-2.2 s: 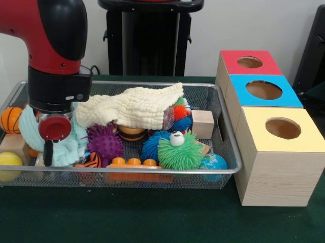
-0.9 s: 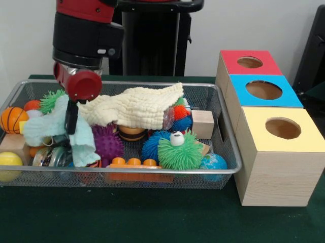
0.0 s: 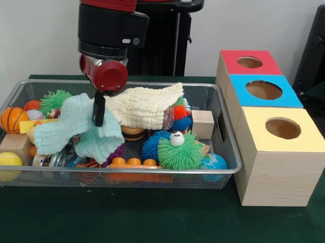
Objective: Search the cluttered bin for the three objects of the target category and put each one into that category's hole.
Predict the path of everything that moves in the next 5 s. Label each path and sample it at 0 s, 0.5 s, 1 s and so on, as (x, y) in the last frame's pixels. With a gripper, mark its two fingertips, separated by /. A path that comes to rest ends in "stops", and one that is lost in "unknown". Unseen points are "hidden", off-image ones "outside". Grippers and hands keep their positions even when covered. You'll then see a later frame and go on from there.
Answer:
mint green cloth: (81, 128) (105, 129) (138, 125) (182, 115) (177, 116) (159, 119) (151, 118) (150, 119) (151, 123) stops
green spiky ball with eyes: (180, 151) (180, 151) (184, 151) (192, 152) stops
gripper: (96, 122)/(96, 122) (134, 120)/(134, 120) (190, 109)/(190, 109) (227, 96)/(227, 96) (204, 102)/(204, 102) (145, 98)/(145, 98) (123, 97)/(123, 97) (125, 99)/(124, 95) (127, 105)/(125, 95) (99, 108)/(97, 97) (61, 113)/(62, 102)

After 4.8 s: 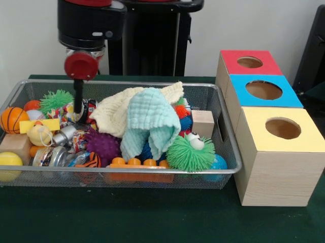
gripper: (82, 108)/(81, 97) (59, 119)/(60, 107) (80, 151)/(79, 139) (100, 167)/(97, 155) (87, 167)/(86, 156) (81, 165)/(80, 153) (95, 164)/(92, 153) (105, 160)/(101, 151) (85, 148)/(84, 139) (65, 142)/(65, 133) (71, 145)/(70, 135)

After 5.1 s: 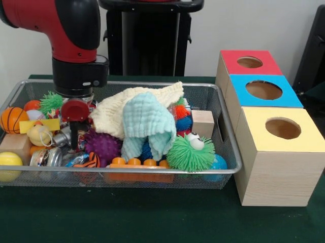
crushed blue can: (71, 165) (71, 165) (71, 165) (72, 164) (73, 164) (75, 164) (76, 163) (74, 163) (73, 163) (69, 163) (64, 158)
crushed silver and brown can: (46, 162) (46, 163) (41, 165) (41, 165) (42, 165) (42, 165) (42, 165) (42, 165) (42, 165) (40, 164) (36, 163)
orange black-striped toy: (88, 167) (88, 167) (88, 167) (88, 167) (89, 167) (90, 167) (93, 168) stops
gripper: (73, 146)/(72, 136) (68, 152)/(67, 143) (55, 161)/(55, 152) (61, 168)/(61, 158) (62, 169)/(62, 159) (63, 169)/(62, 159) (70, 169)/(68, 160) (73, 163)/(72, 153) (77, 162)/(75, 152) (79, 164)/(78, 154) (81, 175)/(80, 165)

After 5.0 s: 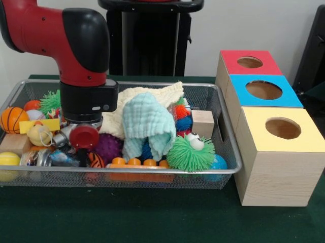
gripper: (81, 175)/(80, 165) (82, 178)/(80, 168) (82, 177)/(80, 167) (83, 175)/(81, 165) (69, 161)/(68, 150) (46, 142)/(46, 132) (40, 141)/(41, 130) (52, 152)/(52, 141) (61, 158)/(60, 148) (64, 155)/(63, 144) (66, 138)/(65, 126)

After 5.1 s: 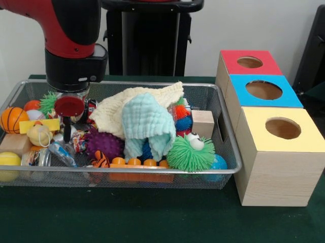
gripper: (65, 137)/(64, 125) (44, 135)/(43, 122) (32, 138)/(32, 124) (58, 127)/(58, 110) (62, 142)/(62, 124) (57, 166)/(57, 148) (56, 167)/(57, 149) (56, 157)/(57, 139) (56, 132)/(57, 113) (58, 131)/(59, 113) (60, 137)/(61, 119)

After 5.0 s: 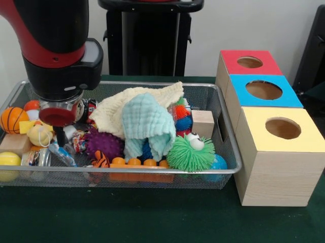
crushed blue can: (63, 155) (63, 155) (63, 155) (63, 155) (63, 155) (63, 155) (64, 155) (66, 155) (70, 154) (72, 152) (73, 152)
gripper: (60, 137)/(61, 119) (59, 144)/(61, 127) (59, 143)/(61, 126) (60, 143)/(62, 126) (61, 144)/(63, 127) (62, 148)/(64, 131) (57, 153)/(58, 136) (54, 156)/(56, 140) (56, 156)/(58, 140) (61, 152)/(64, 137) (61, 152)/(64, 136)

